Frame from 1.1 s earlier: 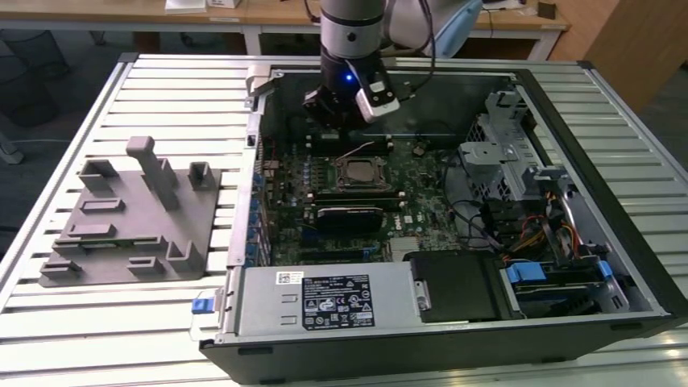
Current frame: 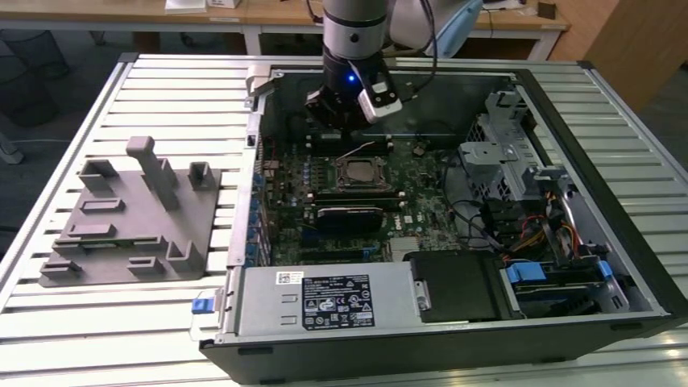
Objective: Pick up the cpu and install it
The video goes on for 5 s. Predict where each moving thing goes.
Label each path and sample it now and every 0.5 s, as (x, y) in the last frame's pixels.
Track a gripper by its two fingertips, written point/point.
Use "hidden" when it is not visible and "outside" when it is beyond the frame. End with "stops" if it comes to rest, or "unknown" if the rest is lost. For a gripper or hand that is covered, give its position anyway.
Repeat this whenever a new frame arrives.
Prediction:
gripper: (345, 149)/(344, 149) (345, 149)/(344, 149) (347, 150)/(347, 150) (348, 151)/(348, 151) (349, 151)/(348, 151) (349, 152)/(349, 152) (351, 153)/(351, 153) (353, 154)/(353, 154) (355, 154)/(355, 154) stops

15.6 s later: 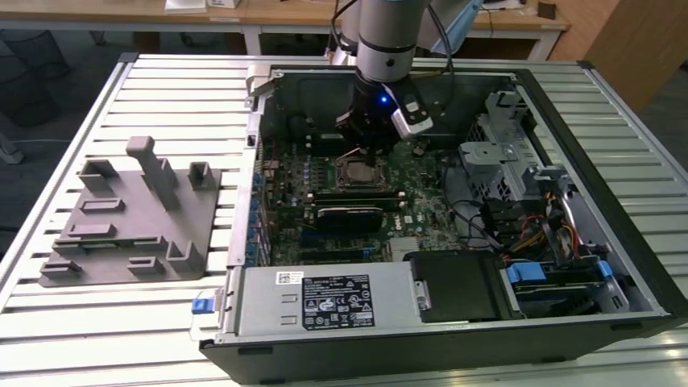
gripper: (368, 167)/(368, 167) (368, 167)/(368, 167) (369, 165)/(368, 165) (366, 165)/(365, 165) (361, 163)/(361, 163) (359, 159)/(358, 159) (358, 155)/(357, 155) (357, 149)/(357, 149) (358, 149)/(358, 149) (362, 150)/(362, 150) (363, 152)/(363, 152)

